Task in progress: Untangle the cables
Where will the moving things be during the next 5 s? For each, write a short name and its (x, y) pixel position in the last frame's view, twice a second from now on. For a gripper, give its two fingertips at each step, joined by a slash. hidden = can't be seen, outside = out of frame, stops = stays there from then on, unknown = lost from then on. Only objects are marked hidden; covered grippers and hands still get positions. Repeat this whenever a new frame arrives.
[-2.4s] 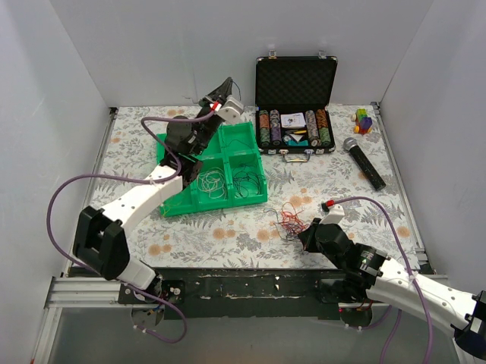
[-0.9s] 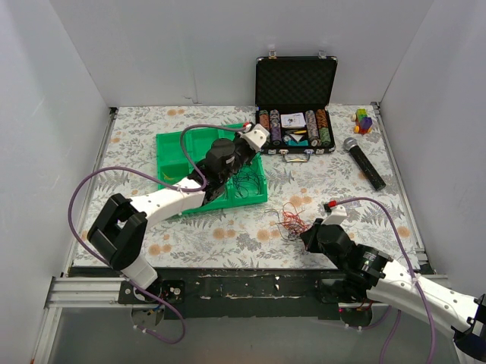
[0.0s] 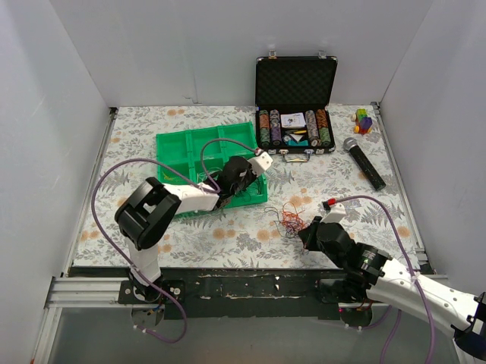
black cable: (286, 226) (286, 225) (287, 223) (288, 225) (288, 227) (286, 229) (286, 230) (285, 234) (289, 238) stops
robot's left gripper: (248, 170)/(249, 171) (251, 166)/(253, 169) (247, 167)/(255, 178) (249, 136)/(263, 154) (238, 166)/(244, 179) (242, 188)/(244, 196) (244, 175)/(247, 182) (256, 121)/(272, 145) (185, 95)/(210, 108) (183, 120)/(204, 129) (165, 125)/(185, 129)
robot's right gripper: (300, 232)/(300, 232) (299, 232)/(299, 232) (301, 228)/(301, 228) (303, 232)/(303, 232) (301, 234)/(301, 234) (299, 235)/(299, 235) (299, 237)/(299, 237) (298, 239)/(298, 239) (289, 234)/(298, 233) (278, 177)/(285, 177) (264, 155)/(273, 154)

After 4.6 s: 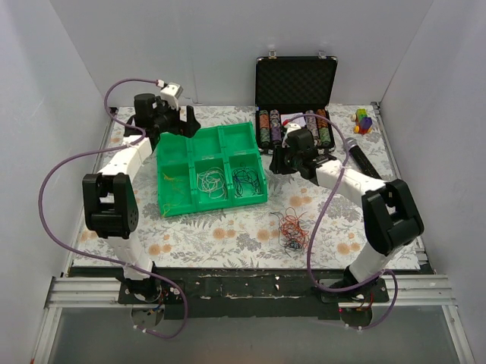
green compartment tray: (211, 168) (211, 168) (211, 168) (211, 176) (212, 189) stops
dark blue cable: (246, 182) (246, 182) (246, 182) (248, 186) (252, 193) (252, 194) (252, 194) (252, 194) (252, 194) (251, 192) (249, 177)
white cable: (211, 183) (211, 183) (211, 183) (214, 189) (218, 201) stops
yellow cable: (172, 194) (172, 194) (172, 194) (175, 204) (179, 222) stops
dark coiled cable: (246, 183) (246, 183) (246, 183) (249, 187) (253, 193) stops
robot's left gripper: (180, 118)/(200, 125) (162, 124)/(182, 129) (162, 127)/(183, 131) (164, 127)/(184, 133) (203, 130)/(216, 143) (241, 143)/(243, 164) (250, 159)/(245, 178) (254, 176)/(251, 185) (254, 178)/(250, 187) (254, 186)/(253, 187) (254, 163)/(253, 165)
robot's right gripper: (270, 167)/(277, 166) (261, 155)/(269, 153) (256, 165)/(261, 164) (262, 171)/(262, 171) (263, 181)/(265, 181) (266, 185)/(273, 183) (270, 187)/(277, 186) (273, 187)/(279, 186) (274, 186)/(281, 185) (276, 185)/(282, 184) (272, 183)/(278, 181)

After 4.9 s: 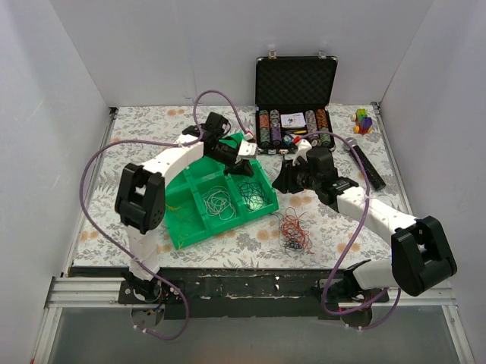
dark blue cable: (250, 188) (242, 135) (207, 93) (173, 114) (170, 132) (170, 139) (174, 145) (170, 141) (165, 139) (168, 155) (170, 173)
robot's left gripper: (253, 175)/(253, 177) (239, 120)/(240, 121) (186, 64)/(187, 65) (165, 100)/(167, 101) (162, 118)/(164, 119) (162, 120)/(164, 121) (164, 136)/(165, 137) (152, 102)/(154, 103) (156, 123)/(158, 123) (161, 144)/(163, 144) (162, 152)/(163, 152)
robot's right gripper: (273, 184)/(279, 182) (267, 181)/(274, 179) (263, 182)/(269, 180) (266, 180)/(272, 178) (268, 180)/(275, 177) (270, 182)/(277, 180) (271, 181)/(278, 179) stops

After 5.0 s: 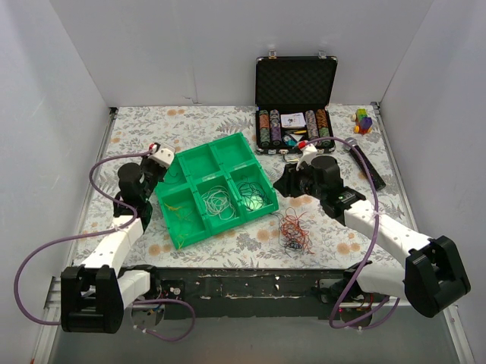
red-orange cable: (294, 229) (294, 229) (294, 229) (294, 229) (294, 229) (294, 229) (294, 229) (294, 229) (294, 229) (294, 229) (293, 216)
black cable: (290, 239) (290, 239) (290, 239) (290, 239) (290, 239) (290, 239) (290, 239) (290, 239) (290, 239) (290, 239) (289, 214)
robot's left gripper: (162, 152)/(163, 152) (174, 167)/(175, 168) (177, 167)/(180, 171) (195, 133)/(211, 155) (258, 195)/(261, 220) (275, 218)/(269, 239) (275, 246)/(268, 257) (282, 237)/(278, 243) (283, 238)/(279, 243) (285, 235)/(284, 236) (286, 211)/(285, 212)
robot's right gripper: (274, 184)/(281, 181) (274, 183)/(282, 181) (275, 183)/(282, 181) (283, 186)/(292, 183) (291, 219)/(305, 217) (293, 219)/(305, 217) (292, 219)/(304, 218) (292, 220)/(303, 219) (291, 220)/(303, 219) (291, 221)/(302, 220) (291, 232)/(301, 231)

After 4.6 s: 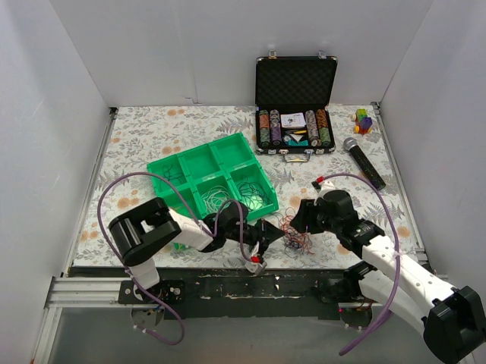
red-orange cable: (294, 229) (293, 213) (292, 196) (292, 184) (292, 193) (292, 201) (292, 207) (293, 214) (295, 218) (297, 217) (299, 212)
black cable: (290, 239) (289, 208) (287, 178) (287, 158) (293, 181) (296, 199) (295, 207) (292, 225) (292, 230) (291, 228) (298, 208)
robot's left gripper: (285, 234)/(284, 235) (287, 201)/(287, 203) (288, 156)/(288, 158) (277, 105)/(279, 107) (288, 151)/(289, 154) (294, 167)/(295, 169) (297, 176)/(298, 178) (300, 188)/(300, 190) (305, 192)/(305, 195) (303, 179)/(303, 181) (303, 177)/(304, 179)
robot's right gripper: (291, 222)/(302, 221) (292, 233)/(301, 232) (298, 230)/(299, 230) (306, 227)/(306, 227) (307, 192)/(317, 192) (304, 194)/(314, 191) (291, 203)/(301, 197) (286, 203)/(294, 195) (281, 203)/(286, 195) (279, 203)/(281, 198) (284, 194)/(284, 194)

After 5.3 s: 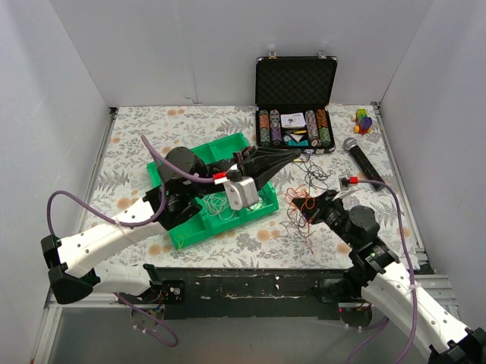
black cable: (309, 179) (299, 165) (291, 107) (293, 92) (290, 130) (270, 129) (213, 152) (202, 158) stops
robot's left gripper: (301, 152)/(301, 154) (288, 125)/(289, 127) (280, 47)/(282, 49) (277, 7)/(280, 9) (282, 110)/(283, 111) (254, 97)/(255, 98) (203, 128)/(204, 129) (187, 132)/(189, 132) (191, 151)/(192, 151) (191, 141)/(204, 157) (251, 164)/(256, 192)
robot's right gripper: (293, 199)/(293, 199) (302, 210)/(302, 210) (307, 222)/(307, 222) (309, 227)/(309, 227) (297, 195)/(309, 194) (295, 196)/(309, 193) (297, 199)/(311, 196) (297, 201)/(312, 198) stops

